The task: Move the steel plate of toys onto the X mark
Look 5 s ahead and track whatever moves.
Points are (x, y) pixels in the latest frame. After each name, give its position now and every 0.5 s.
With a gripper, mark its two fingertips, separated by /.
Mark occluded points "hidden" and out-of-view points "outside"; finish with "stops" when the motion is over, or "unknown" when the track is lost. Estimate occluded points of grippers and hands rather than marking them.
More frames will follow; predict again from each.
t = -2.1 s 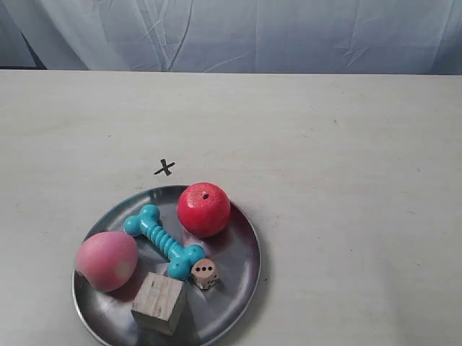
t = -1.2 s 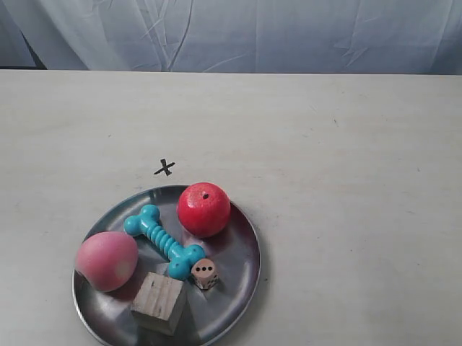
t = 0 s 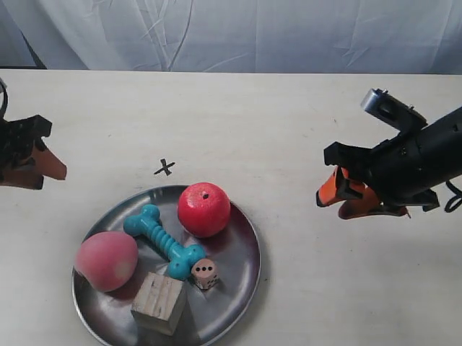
robot's left gripper: (43, 184)/(65, 174) (69, 204)/(90, 194) (86, 224)/(108, 217) (84, 226)/(105, 219) (88, 231)/(110, 226) (87, 232)/(109, 227) (86, 231)/(109, 225) (86, 230)/(109, 225) (83, 215)/(104, 209) (62, 183)/(81, 178) (79, 221)/(104, 211)
robot's right gripper: (319, 200)/(347, 211) (279, 211)/(306, 217) (273, 237)/(301, 242) (273, 236)/(301, 240) (272, 236)/(301, 241) (266, 242)/(294, 245) (266, 242)/(294, 245) (266, 242)/(294, 245) (265, 228)/(288, 230) (272, 194)/(305, 195) (266, 226)/(298, 230)

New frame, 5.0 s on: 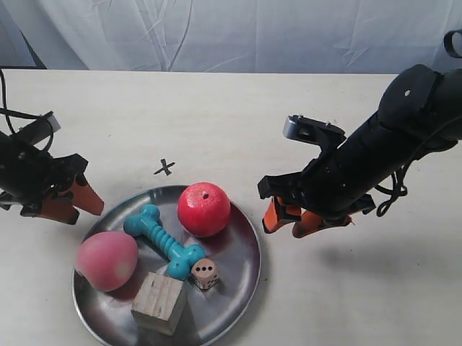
robot's left gripper: (79, 221)/(104, 211) (89, 234)/(112, 224) (94, 239)/(117, 232) (86, 246)/(110, 239) (87, 245)/(110, 239) (87, 245)/(110, 238) (88, 244)/(111, 237) (88, 244)/(111, 237) (92, 242)/(114, 235) (96, 240)/(108, 237) (100, 238)/(104, 237)
robot's right gripper: (266, 226)/(298, 230) (257, 237)/(289, 240) (255, 240)/(288, 241) (260, 255)/(294, 258) (257, 261)/(291, 266) (245, 260)/(279, 263) (244, 262)/(278, 268) (247, 262)/(270, 267) (257, 264)/(260, 265) stops

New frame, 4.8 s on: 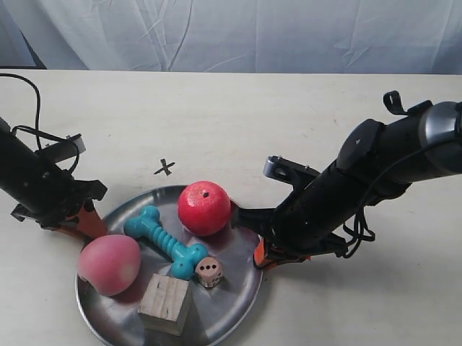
round steel plate: (170, 269) (170, 270) (169, 268) (166, 266) (162, 261) (160, 259) (159, 257) (158, 255) (157, 247) (157, 240) (157, 233)
robot's left gripper: (97, 239)/(107, 237) (100, 239)/(103, 238) (98, 240)/(101, 240) (96, 238)/(99, 237) (90, 230)/(93, 230) (86, 231)/(89, 231) (86, 228)/(89, 228) (83, 227)/(86, 227) (83, 215)/(86, 215) (79, 215)/(82, 215) (77, 211)/(80, 211)
robot's right gripper: (257, 264)/(259, 265) (257, 265)/(260, 266) (254, 264)/(257, 265) (253, 265)/(256, 266) (248, 255)/(251, 255) (246, 248)/(249, 249) (247, 250)/(250, 250) (245, 250)/(248, 250) (245, 235)/(248, 235) (242, 229)/(245, 229) (242, 218)/(245, 218)

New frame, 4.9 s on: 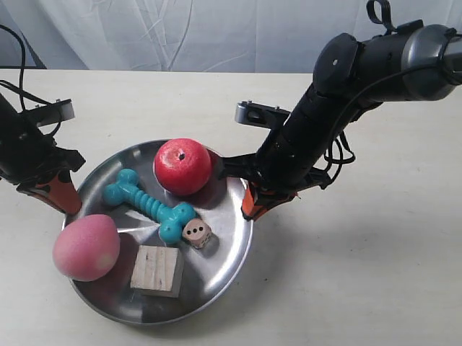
round steel plate: (157, 231) (155, 240) (151, 225) (150, 218) (146, 207) (148, 190) (158, 182) (162, 179) (165, 182) stops
robot's left gripper: (78, 212)/(80, 212) (77, 212)/(80, 211) (72, 202)/(74, 202) (71, 197)/(74, 197) (64, 182)/(66, 182) (65, 168)/(68, 168) (89, 162)/(91, 162) (93, 161)/(95, 161) (99, 166)/(102, 166) stops
robot's right gripper: (242, 216)/(245, 216) (243, 232)/(246, 232) (238, 216)/(240, 217) (238, 208)/(240, 208) (226, 201)/(229, 201) (222, 184)/(225, 184) (236, 179)/(238, 180) (236, 174)/(238, 174) stops

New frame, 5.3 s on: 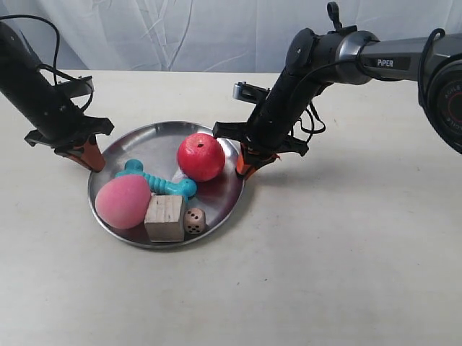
robot's left gripper: (102, 170)/(105, 169) (105, 169)/(108, 169) (100, 174)/(120, 169) (91, 160)/(112, 157) (89, 140)/(101, 138) (63, 105)/(63, 105) (35, 71)/(35, 71) outside outside stops
robot's right gripper: (239, 175)/(241, 175) (231, 173)/(249, 176) (231, 175)/(252, 177) (241, 171)/(262, 171) (260, 148)/(273, 147) (260, 114)/(260, 114) (300, 123)/(300, 123) (331, 141)/(331, 141) (330, 148)/(330, 148) (424, 89)/(424, 89) outside

